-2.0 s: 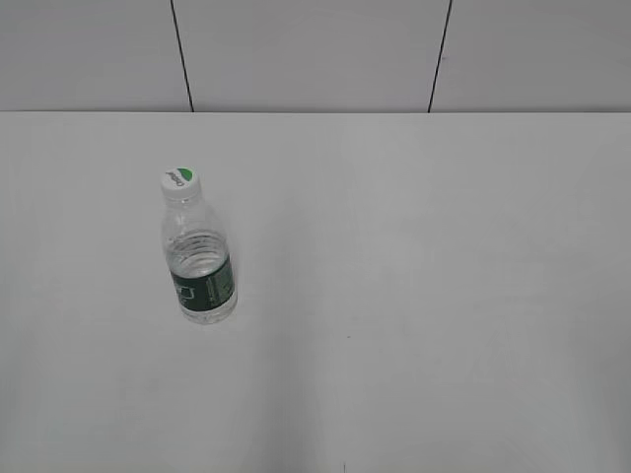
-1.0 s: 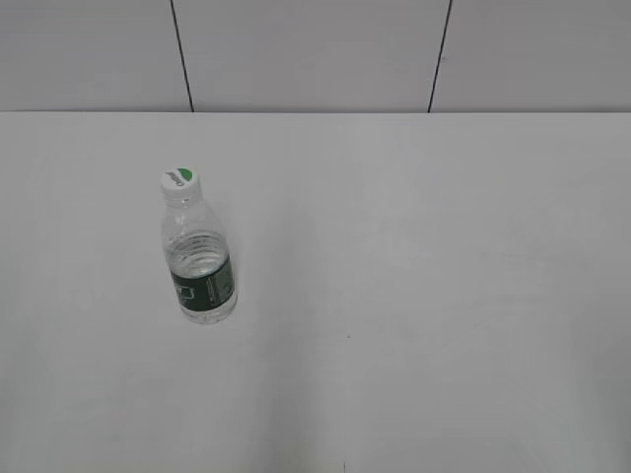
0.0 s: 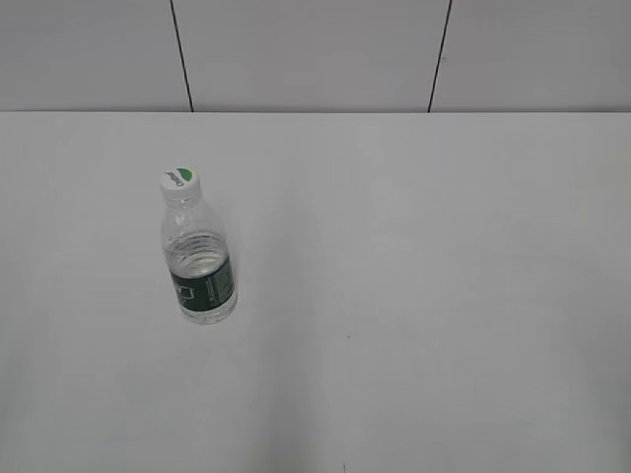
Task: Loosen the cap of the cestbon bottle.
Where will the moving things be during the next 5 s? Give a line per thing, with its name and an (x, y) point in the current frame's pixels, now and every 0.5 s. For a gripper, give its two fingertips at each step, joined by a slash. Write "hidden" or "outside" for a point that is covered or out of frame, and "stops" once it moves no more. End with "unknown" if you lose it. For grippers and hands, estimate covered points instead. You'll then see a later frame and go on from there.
robot's left gripper: outside outside outside outside outside/(3, 171) (97, 234)/(135, 261) (159, 283)/(187, 318) (184, 240)/(209, 276) (194, 230)/(216, 266) (197, 242)/(219, 277) (205, 253)/(219, 279)

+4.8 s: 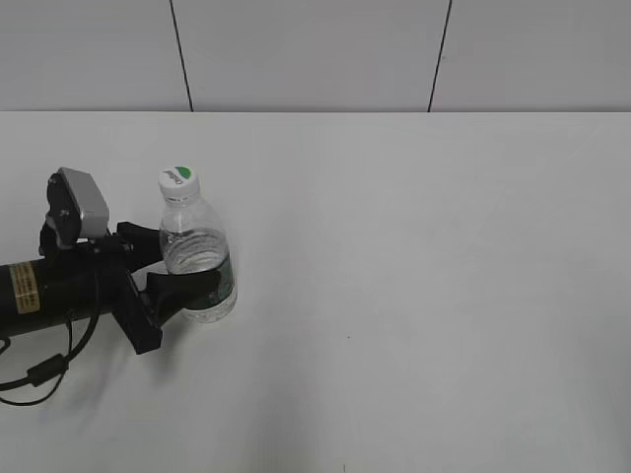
clear water bottle with green label: (196, 252) (203, 260) (220, 261) (238, 260) (257, 252) (272, 248) (276, 253) (280, 258) stops
white and green bottle cap: (178, 181) (185, 190) (207, 193) (228, 193) (250, 184) (268, 179) (273, 184) (278, 189) hidden hidden hidden
robot's left gripper: (202, 247)/(217, 274) (208, 257)/(221, 284) (211, 261)/(223, 290) (255, 254)/(266, 284) (275, 236)/(290, 262) (277, 243)/(292, 270) (280, 249)/(293, 277) (288, 254)/(301, 283) stops
robot's right gripper: outside outside outside outside outside (526, 143)/(567, 123) (316, 104)/(356, 83) (255, 161)/(295, 136) (260, 177)/(299, 152) (257, 189)/(292, 168) (273, 218)/(305, 197)

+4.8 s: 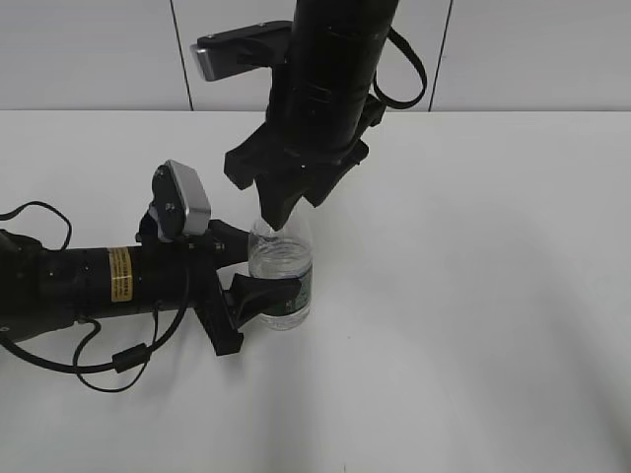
clear water bottle with green label: (280, 257) (280, 257) (280, 256) (280, 256) (280, 256) (280, 256) (280, 256) (280, 256) (278, 251) (268, 228) (262, 211)
white and green bottle cap: hidden hidden (279, 188) hidden hidden (274, 187) (267, 164) (270, 133) (338, 122) (491, 167) (551, 215)
robot's left gripper: (286, 254)/(299, 283) (286, 254)/(299, 283) (286, 254)/(299, 283) (286, 254)/(299, 283) (286, 254)/(299, 282) (286, 255)/(299, 283) (286, 254)/(299, 283) (286, 254)/(299, 283) (285, 253)/(299, 281) (274, 225)/(291, 249) (266, 208)/(286, 230)
robot's right gripper: (272, 221)/(304, 200) (266, 195)/(300, 175) (266, 195)/(295, 177) (264, 203)/(290, 188) (277, 206)/(283, 181) (288, 201)/(269, 175) (282, 178)/(264, 151) (255, 137)/(282, 123) (311, 124)/(340, 115) (511, 159)/(540, 155) (537, 218)/(564, 216)

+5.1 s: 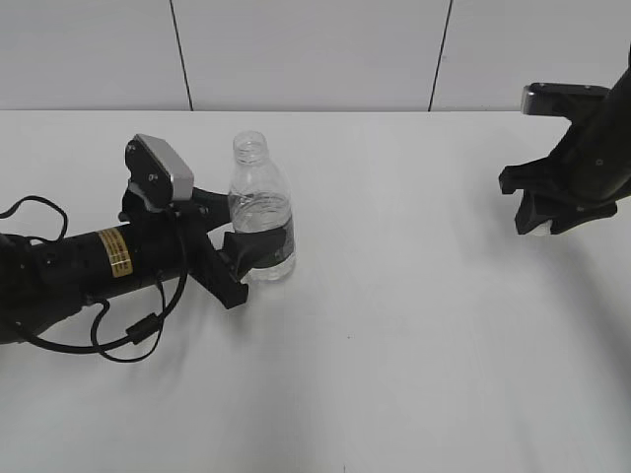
clear water bottle with green label: (261, 210) (261, 210) (262, 225) (260, 228) (261, 233) stops
white and green bottle cap: (537, 224) (523, 247) (514, 261) stops
robot's left gripper: (266, 208)/(286, 230) (266, 208)/(286, 230) (267, 220)/(285, 243) (265, 227)/(287, 257) (243, 250)/(261, 282) (169, 215)/(192, 244) outside/(27, 204) outside/(9, 221) outside outside outside
robot's right gripper: (525, 229)/(551, 227) (508, 260)/(537, 259) (494, 260)/(544, 258) (494, 260)/(543, 259) (504, 226)/(555, 224) (523, 184)/(575, 176) (549, 171)/(603, 158) (626, 171)/outside outside outside outside

